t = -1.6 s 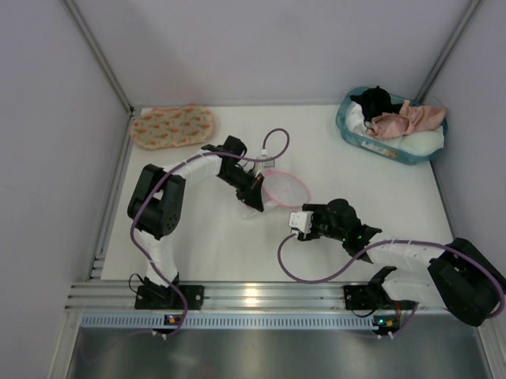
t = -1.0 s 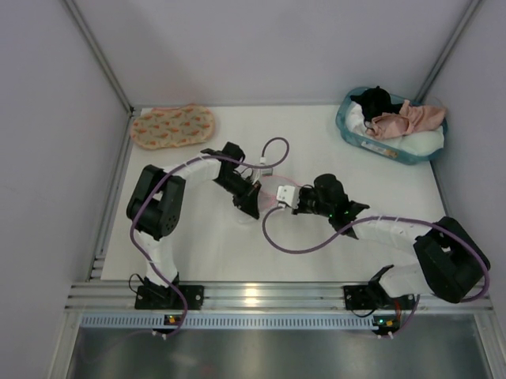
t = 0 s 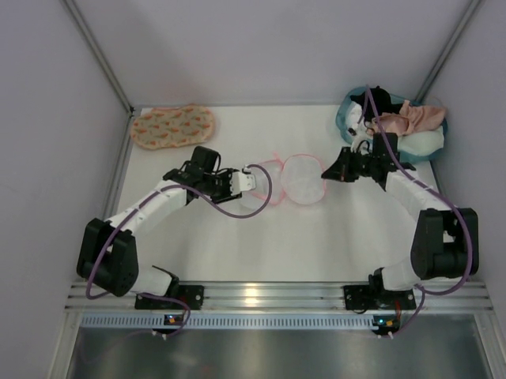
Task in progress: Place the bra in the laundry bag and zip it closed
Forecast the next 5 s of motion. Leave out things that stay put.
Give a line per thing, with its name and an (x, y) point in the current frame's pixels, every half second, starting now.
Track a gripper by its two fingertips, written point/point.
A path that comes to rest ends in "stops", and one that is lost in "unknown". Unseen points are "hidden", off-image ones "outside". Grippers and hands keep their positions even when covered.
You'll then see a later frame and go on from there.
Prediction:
pink satin bra: (406, 121) (406, 121) (406, 121) (406, 121) (406, 121) (406, 121) (406, 121) (405, 121) (404, 121) (402, 120) (396, 107)
white mesh laundry bag with pink trim: (285, 182) (284, 175) (283, 168) (286, 165) stops
robot's left gripper: (234, 189)/(235, 198) (232, 175)/(243, 187) (209, 157)/(225, 163) (207, 157)/(224, 163) (198, 144)/(221, 154) (190, 135)/(213, 144) (198, 150)/(218, 159) (204, 159)/(223, 165) (198, 148)/(218, 155) (197, 145)/(218, 152) (203, 142)/(222, 148)
robot's right gripper: (322, 176)/(322, 176) (323, 176)/(323, 176) (323, 185)/(323, 185) (333, 168)/(339, 171) (348, 123)/(371, 122) (387, 111)/(414, 107) (408, 128)/(433, 132) (399, 113)/(419, 117) (399, 122)/(411, 124) (403, 115)/(403, 115) (408, 84)/(408, 84)

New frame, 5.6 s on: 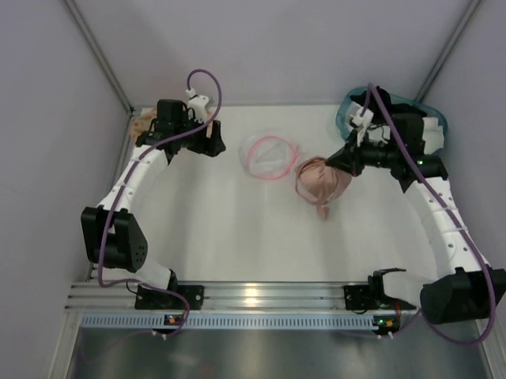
pink satin bra: (323, 182) (288, 220) (284, 221) (281, 221) (281, 221) (277, 219) (271, 215) (268, 212) (264, 207) (261, 204) (261, 204)
robot's left gripper: (206, 141)/(225, 148) (201, 165)/(219, 171) (206, 189)/(221, 190) (237, 217)/(247, 217) (241, 230)/(251, 230) (236, 218)/(237, 218) (220, 206)/(227, 206) (234, 220)/(241, 220) (222, 197)/(228, 198) (218, 203)/(229, 203) (216, 210)/(226, 209)
robot's right gripper: (327, 161)/(327, 161) (277, 202)/(277, 202) (280, 190)/(292, 176) (297, 230)/(309, 217) (294, 234)/(308, 224) (296, 238)/(309, 230) (286, 229)/(299, 222) (279, 239)/(292, 229) (288, 214)/(301, 209) (277, 233)/(292, 226) (275, 229)/(284, 226)

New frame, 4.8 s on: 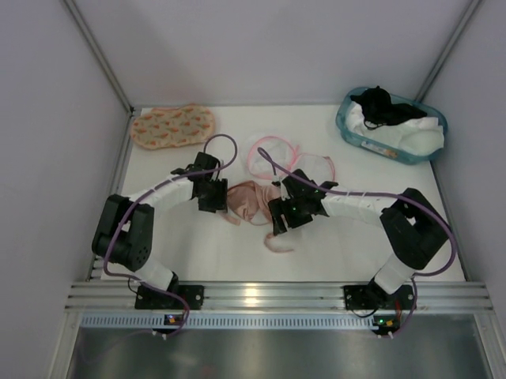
pink satin bra: (262, 204) (261, 204) (260, 208) (263, 214) (267, 230) (264, 229) (266, 237) (264, 241) (262, 244) (260, 222) (259, 216)
robot's left gripper: (216, 211)/(227, 211) (214, 206)/(222, 206) (211, 198)/(211, 198) (201, 187)/(201, 187) (190, 215)/(190, 215) (176, 214)/(176, 214) (174, 229)/(174, 229) (193, 231)/(193, 231) (202, 223)/(202, 223) (212, 198)/(213, 198) (208, 172)/(216, 179)
robot's right gripper: (276, 233)/(291, 227) (281, 226)/(283, 225) (303, 219)/(303, 219) (323, 216)/(323, 216) (330, 239)/(330, 239) (335, 207)/(335, 207) (350, 227)/(350, 227) (322, 248)/(322, 248) (310, 233)/(310, 233) (304, 204)/(305, 202) (302, 193)/(306, 187)

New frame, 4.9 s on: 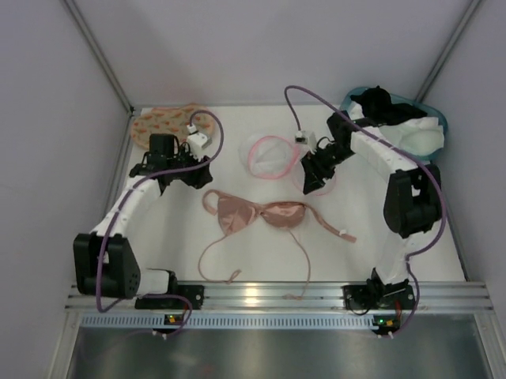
robot's left gripper: (203, 173)/(213, 179) (233, 209)/(234, 209) (236, 220)/(238, 219) (233, 211)/(236, 210) (237, 205)/(241, 204) (231, 202)/(236, 201) (203, 185)/(213, 187) (194, 189)/(203, 190) (201, 194)/(201, 194) (224, 191)/(224, 191) (237, 214)/(241, 213)
robot's right gripper: (304, 194)/(309, 186) (278, 211)/(282, 211) (276, 215)/(282, 215) (274, 221)/(281, 215) (278, 221)/(285, 213) (288, 207)/(295, 198) (312, 202)/(321, 191) (333, 215)/(347, 203) (342, 216)/(356, 205) (342, 225)/(353, 215) (337, 230)/(346, 220)

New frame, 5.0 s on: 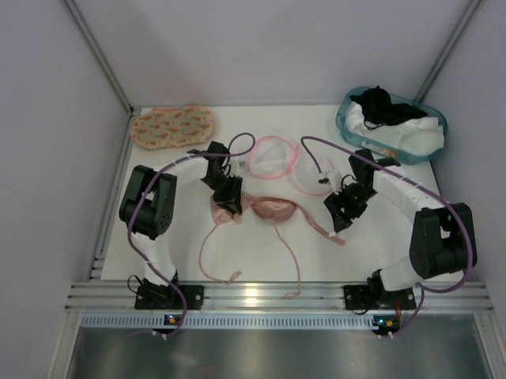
robot's left gripper: (237, 213)/(242, 213) (238, 191)/(245, 193) (216, 173)/(227, 175) (204, 175)/(222, 176) (198, 180)/(219, 181) (191, 191)/(210, 208) (210, 241)/(210, 260) (232, 268)/(229, 283) (239, 272)/(238, 279) (263, 230)/(263, 230) (247, 178)/(247, 178)
robot's right gripper: (336, 231)/(345, 221) (331, 244)/(338, 232) (334, 236)/(334, 236) (305, 210)/(305, 210) (270, 218)/(270, 218) (259, 222)/(261, 220) (257, 211)/(262, 204) (295, 187)/(303, 180) (309, 191)/(318, 185) (311, 191)/(320, 184) (312, 194)/(321, 188)

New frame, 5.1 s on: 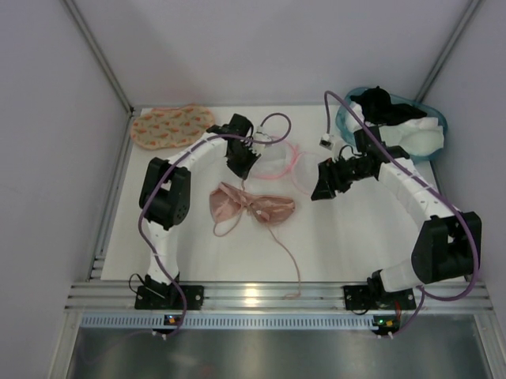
robot's left gripper: (246, 178)/(246, 178) (246, 170)/(253, 182) (279, 273)/(275, 285) (293, 291)/(290, 301) (294, 296)/(294, 296) (287, 226)/(287, 226) (236, 188)/(236, 188) (232, 190)/(232, 190) (234, 179)/(237, 190) (203, 177)/(212, 180) (202, 185)/(211, 186)
robot's right gripper: (312, 197)/(321, 191) (319, 199)/(331, 192) (334, 195)/(347, 192) (338, 191)/(351, 189) (338, 191)/(352, 189) (338, 194)/(351, 191) (336, 190)/(348, 188) (326, 198)/(337, 196) (304, 208)/(313, 206) (286, 207)/(293, 205) (286, 217)/(293, 218)

